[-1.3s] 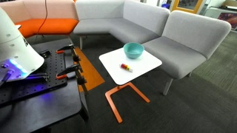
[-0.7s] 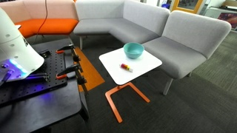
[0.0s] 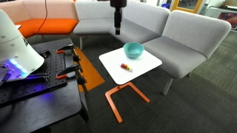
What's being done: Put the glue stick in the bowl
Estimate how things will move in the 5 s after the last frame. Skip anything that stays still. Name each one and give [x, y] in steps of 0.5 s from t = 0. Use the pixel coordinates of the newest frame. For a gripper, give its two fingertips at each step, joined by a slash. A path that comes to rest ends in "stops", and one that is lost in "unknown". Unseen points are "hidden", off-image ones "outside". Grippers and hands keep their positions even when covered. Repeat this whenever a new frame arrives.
red and yellow glue stick: [126, 68] [126, 68] [126, 68] [126, 68] [126, 68] [128, 67] [131, 61] [134, 50] [136, 44] [135, 45] [135, 46]
gripper: [119, 35]/[119, 28] [117, 46]/[121, 40] [115, 49]/[120, 43] [118, 65]/[125, 58] [123, 71]/[129, 65] [127, 69]/[129, 66] [136, 65]/[138, 63] [139, 50]/[140, 48] [135, 44]/[136, 42] [134, 43]/[134, 41] [136, 43]/[136, 40]

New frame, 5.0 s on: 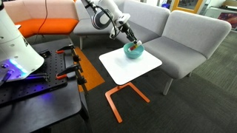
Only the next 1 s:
red and yellow glue stick: [135, 46] [131, 51] [131, 51]
gripper: [136, 43]/[136, 40] [136, 43]/[136, 38] [132, 42]/[133, 36]

